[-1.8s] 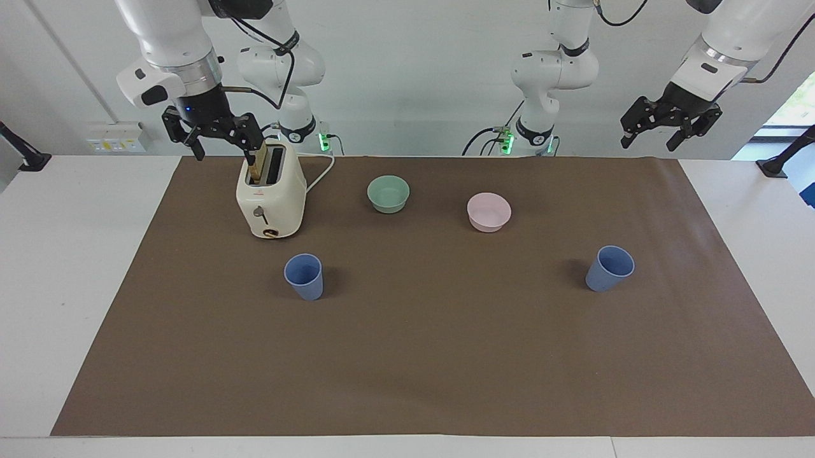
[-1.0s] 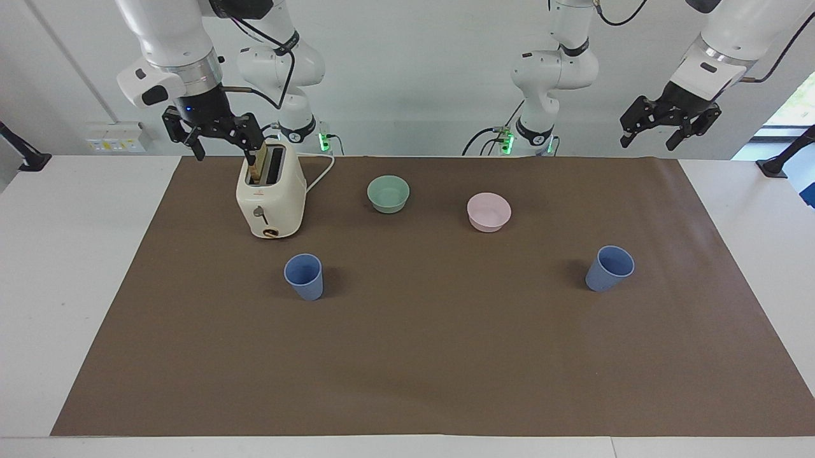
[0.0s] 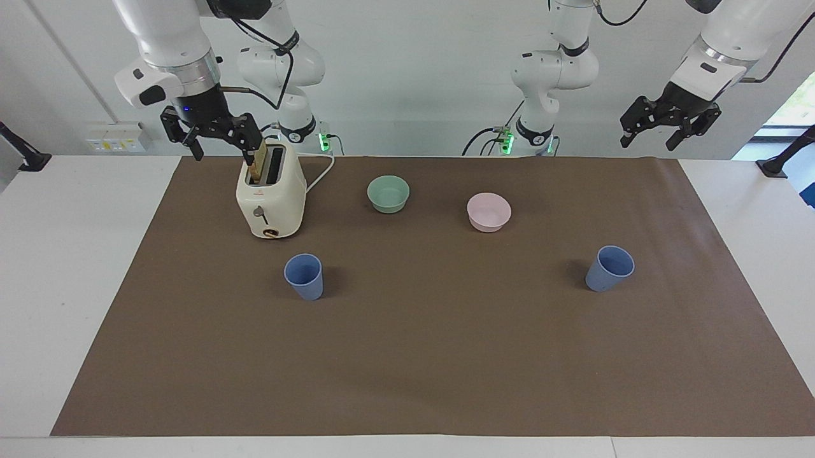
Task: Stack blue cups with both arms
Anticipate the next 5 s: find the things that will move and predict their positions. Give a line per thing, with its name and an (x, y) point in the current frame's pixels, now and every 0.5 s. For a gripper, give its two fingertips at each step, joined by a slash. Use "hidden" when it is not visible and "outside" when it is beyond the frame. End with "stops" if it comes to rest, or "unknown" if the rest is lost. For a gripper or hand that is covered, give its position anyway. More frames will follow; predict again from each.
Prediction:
blue cup: (610, 268) (610, 268) (610, 268) (610, 268) (610, 268) (610, 268) (610, 268) (610, 268) (612, 268) (578, 263) (499, 257)
robot's left gripper: (627, 144)/(669, 146) (627, 144)/(669, 146) (634, 146)/(676, 147) (637, 157)/(680, 158) (637, 212)/(675, 211) (630, 253)/(663, 247) (621, 264)/(650, 256) (618, 263)/(632, 259) (625, 263)/(627, 262) (601, 257)/(602, 256) (509, 249)/(510, 248)

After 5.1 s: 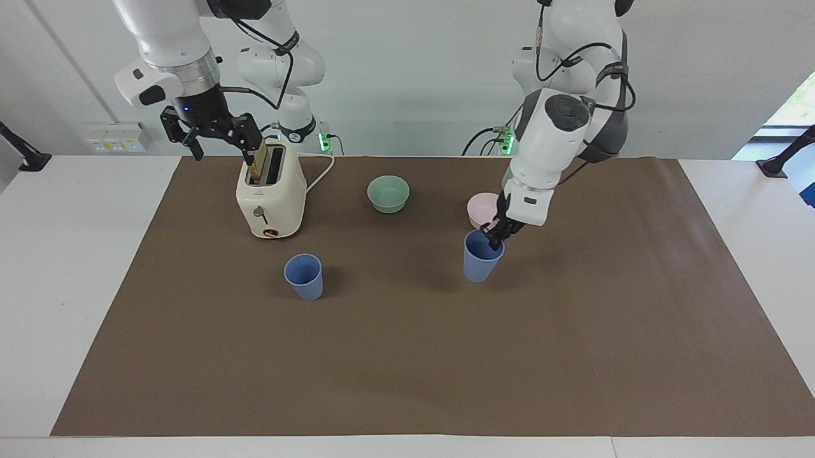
blue cup: (481, 256) (444, 270) stops
robot's left gripper: (493, 248)/(495, 247) (454, 265)/(455, 264) (448, 266)/(449, 266) (445, 271)/(458, 263) (479, 269)/(508, 254) (550, 241)/(584, 231) (593, 223)/(631, 221) (610, 197)/(650, 198) (618, 168)/(660, 171) (622, 143)/(666, 146) (622, 137)/(665, 139)
robot's right gripper: (202, 157)/(249, 162) (202, 157)/(249, 162) (202, 157)/(249, 162) (202, 157)/(249, 162) (202, 157)/(249, 162) (201, 159)/(248, 164) (203, 177)/(250, 182) (223, 232)/(267, 235) (252, 262)/(293, 262) (260, 269)/(300, 269) (268, 270)/(303, 270)

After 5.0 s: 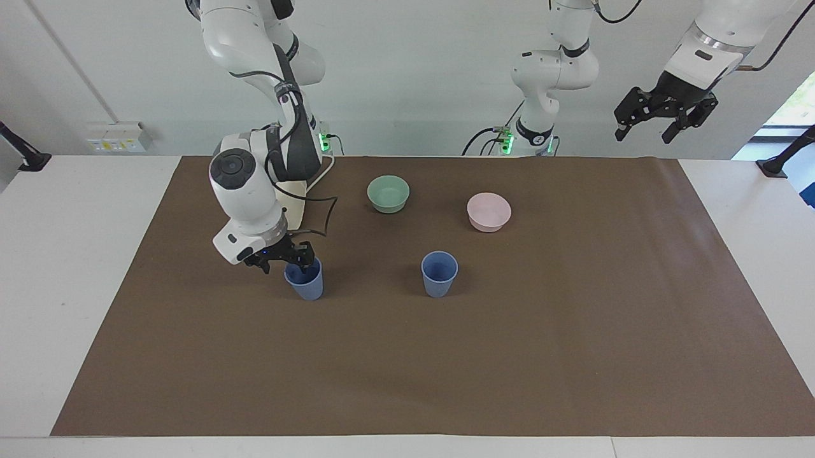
blue cup: (304, 276) (304, 276) (302, 270) (353, 242) (420, 222) (435, 241) (441, 253) (440, 257) (439, 267) stops
robot's right gripper: (269, 271)/(303, 271) (282, 274)/(294, 274) (284, 266)/(286, 266) (339, 233)/(341, 233) (405, 216)/(407, 216) (420, 241)/(422, 241) (422, 247)/(424, 247) (421, 250)/(423, 250) (422, 256)/(426, 256) (400, 244)/(436, 244) (298, 203)/(340, 209)

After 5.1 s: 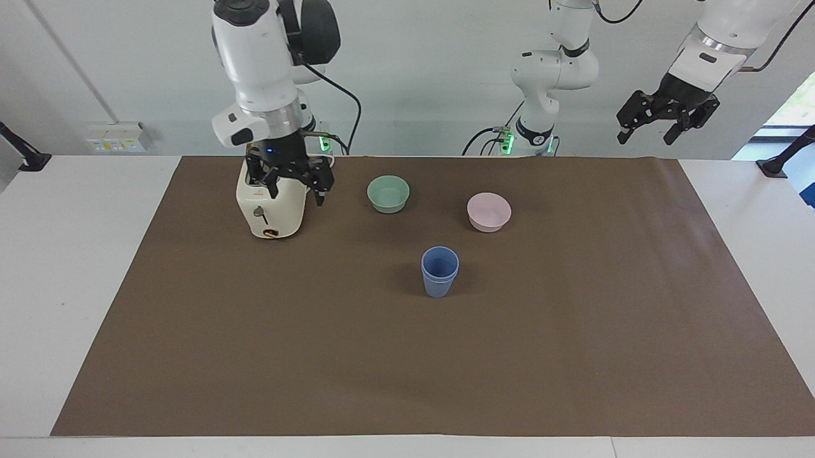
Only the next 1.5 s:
robot's right gripper: (277, 196)/(319, 203) (208, 169)/(253, 176) (201, 149)/(247, 156) (200, 152)/(247, 157)

